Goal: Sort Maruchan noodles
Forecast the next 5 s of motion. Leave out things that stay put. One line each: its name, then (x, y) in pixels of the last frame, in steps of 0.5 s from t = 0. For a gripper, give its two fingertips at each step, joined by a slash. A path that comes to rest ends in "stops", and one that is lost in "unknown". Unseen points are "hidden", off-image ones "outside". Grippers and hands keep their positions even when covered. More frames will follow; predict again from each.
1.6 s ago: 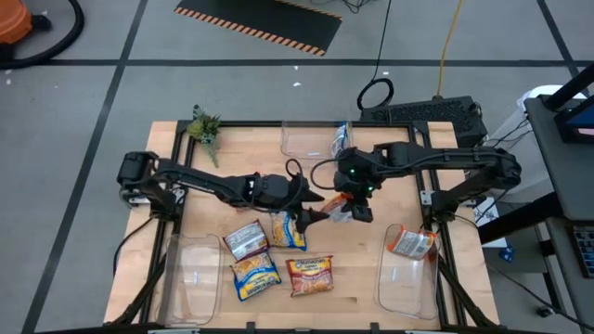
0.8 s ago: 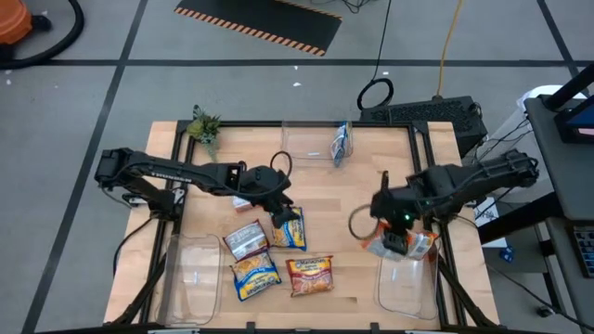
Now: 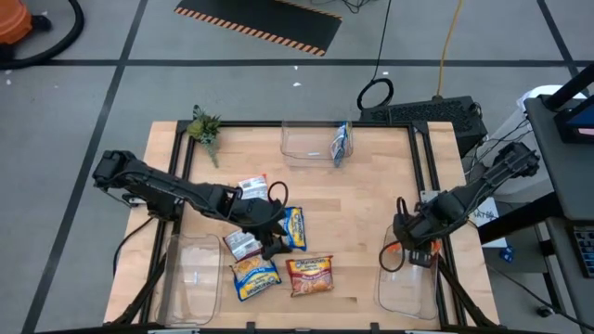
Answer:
robot's left gripper: (287, 235)/(292, 251) (287, 235)/(292, 251) (289, 228)/(294, 244) (290, 223)/(296, 238) (290, 225)/(295, 241) (287, 232)/(293, 247) (284, 235)/(291, 250) (289, 235)/(298, 247) (288, 247)/(298, 256) (287, 255)/(297, 263) (287, 254)/(297, 262)
robot's right gripper: (414, 248)/(415, 241) (412, 250)/(413, 244) (411, 250)/(413, 243) (413, 252)/(416, 238) (421, 240)/(425, 227) (390, 236)/(396, 226) (328, 250)/(331, 238) (330, 262)/(326, 248) (336, 264)/(329, 251) stops

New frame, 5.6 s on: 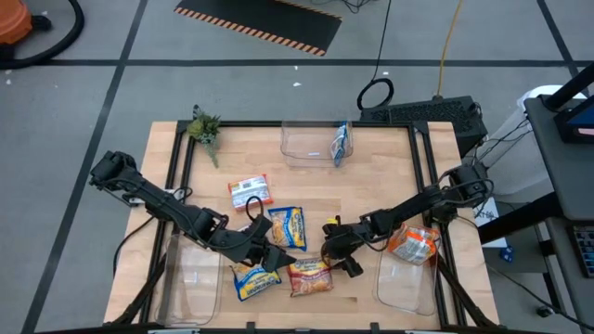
red noodle packet: (310, 276) (310, 274) (311, 269) (316, 255) stops
robot's left gripper: (287, 253)/(297, 262) (285, 252)/(295, 261) (284, 250)/(294, 262) (298, 228)/(309, 242) (310, 235)/(313, 250) (312, 237)/(314, 252) (312, 251)/(312, 261) (313, 252)/(314, 256) (315, 254)/(316, 258) (313, 251)/(314, 255) (301, 255)/(303, 259)
robot's right gripper: (328, 269)/(322, 256) (324, 264)/(324, 263) (323, 252)/(323, 252) (324, 241)/(324, 241) (325, 241)/(325, 241) (326, 239)/(326, 239) (325, 236)/(325, 236) (325, 237)/(325, 236) (337, 237)/(338, 232) (341, 227)/(344, 221) (339, 243)/(343, 234)

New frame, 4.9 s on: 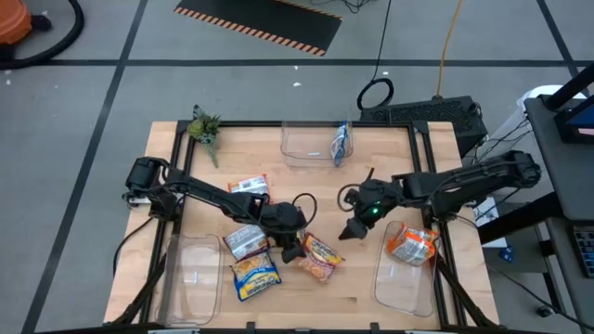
red noodle packet: (318, 257) (318, 257) (318, 257) (319, 257) (319, 257) (323, 260) (330, 263) stops
robot's left gripper: (304, 253)/(305, 257) (295, 259)/(300, 270) (288, 255)/(293, 273) (283, 245)/(288, 263) (293, 244)/(297, 262) (301, 251)/(302, 265) (310, 257)/(310, 265) (306, 257)/(306, 264) (307, 253)/(308, 266) (316, 254)/(316, 258) (320, 250)/(320, 250)
robot's right gripper: (339, 239)/(344, 233) (337, 241)/(338, 230) (342, 234)/(341, 222) (345, 236)/(344, 224) (348, 238)/(347, 226) (353, 240)/(352, 228) (353, 240)/(353, 228) stops

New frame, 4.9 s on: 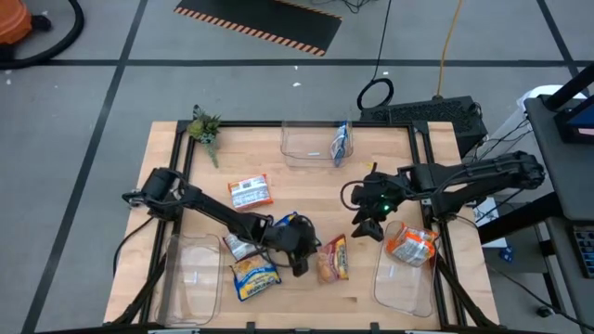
red noodle packet: (332, 259) (329, 260) (329, 263) (327, 265) (325, 267) (323, 268) (323, 260) (326, 247) (327, 221) (326, 164) (323, 161)
robot's left gripper: (321, 251)/(321, 251) (319, 253)/(319, 253) (320, 255)/(320, 255) (322, 255)/(322, 255) (323, 254)/(323, 254) (317, 248)/(320, 254) (310, 235)/(318, 243) (309, 233)/(320, 247) (306, 206)/(318, 219) (297, 158)/(309, 167) (306, 150)/(316, 158)
robot's right gripper: (352, 236)/(353, 225) (349, 236)/(348, 223) (336, 249)/(332, 236) (337, 263)/(332, 254) (330, 258)/(328, 254) (330, 261)/(329, 258) (329, 247)/(327, 244) (333, 239)/(332, 236) (338, 215)/(336, 212) (339, 161)/(337, 160) (336, 156)/(335, 155)

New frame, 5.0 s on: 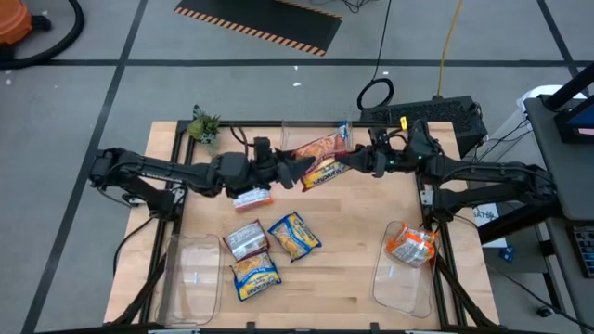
red noodle packet: (323, 161) (322, 160) (321, 160) (322, 161) (282, 182) (242, 204) (206, 225) (190, 243) (193, 252) (195, 261) (198, 270)
robot's left gripper: (306, 150)/(316, 158) (312, 155)/(319, 161) (314, 155)/(317, 159) (313, 155)/(316, 160) (286, 149)/(287, 155) (247, 176)/(246, 185) (200, 217)/(197, 227) (186, 238)/(182, 248) (194, 246)/(192, 256) (195, 245)/(194, 254) (197, 236)/(195, 257)
robot's right gripper: (336, 156)/(335, 155) (335, 157)/(334, 156) (335, 157)/(334, 156) (347, 144)/(342, 143) (367, 137)/(359, 134) (361, 139)/(354, 139) (357, 140)/(352, 141) (359, 138)/(354, 138) (355, 148)/(350, 147) (350, 156)/(346, 155) (351, 162)/(346, 161)

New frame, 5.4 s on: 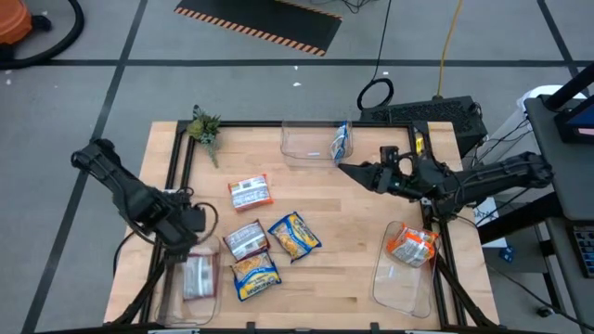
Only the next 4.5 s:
robot's left gripper: (191, 222)/(190, 245) (204, 207)/(207, 231) (221, 195)/(225, 217) (227, 193)/(232, 214) (229, 193)/(235, 214) (234, 197)/(241, 219) (238, 201)/(244, 222) (257, 200)/(266, 213) (272, 219)/(280, 228) (276, 229)/(286, 237)
robot's right gripper: (343, 168)/(340, 166) (328, 182)/(327, 180) (295, 224)/(300, 214) (314, 233)/(317, 219) (319, 238)/(321, 225) (309, 251)/(311, 235) (308, 249)/(310, 238) (309, 247)/(310, 243) (312, 251)/(312, 250) (312, 251)/(312, 251)

